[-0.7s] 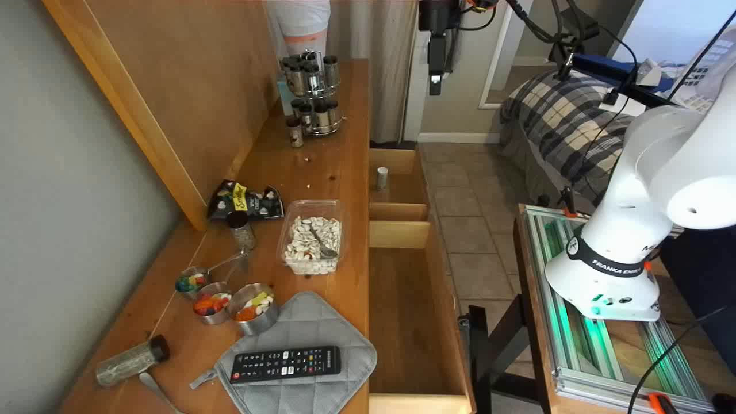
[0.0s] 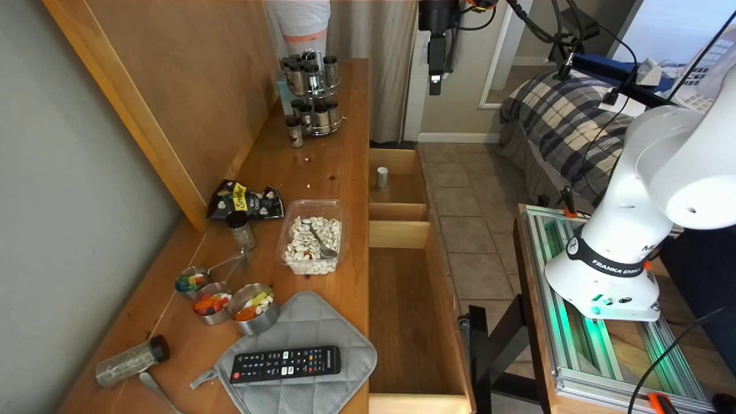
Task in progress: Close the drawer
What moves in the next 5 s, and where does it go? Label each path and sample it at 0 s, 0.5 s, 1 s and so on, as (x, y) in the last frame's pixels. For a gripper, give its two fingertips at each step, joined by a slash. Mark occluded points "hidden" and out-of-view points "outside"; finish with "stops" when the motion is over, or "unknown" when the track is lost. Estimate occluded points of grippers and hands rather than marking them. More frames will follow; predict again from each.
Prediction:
gripper: (435, 86)/(435, 94) (435, 97)/(435, 106) (424, 118)/(423, 131) (430, 142)/(427, 155) (432, 150)/(430, 163) (434, 151)/(431, 163) (438, 158)/(436, 170) (446, 161)/(445, 174) (437, 168)/(438, 183) (428, 175)/(432, 189) (425, 177)/(430, 191)

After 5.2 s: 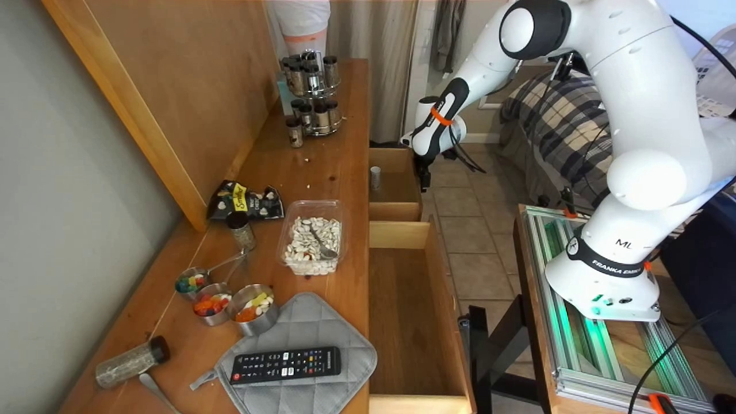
wooden drawer: (393, 185) (386, 185) (380, 184) (373, 184) (370, 184) hidden hidden hidden hidden hidden hidden
gripper: (419, 178)/(424, 191) (396, 176)/(400, 190) (385, 169)/(389, 183) (385, 170)/(388, 184) (370, 172)/(372, 185) (362, 173)/(365, 187) (359, 174)/(361, 186) (366, 177)/(368, 189) (386, 189)/(388, 201) (408, 185)/(408, 199) (423, 178)/(419, 195)

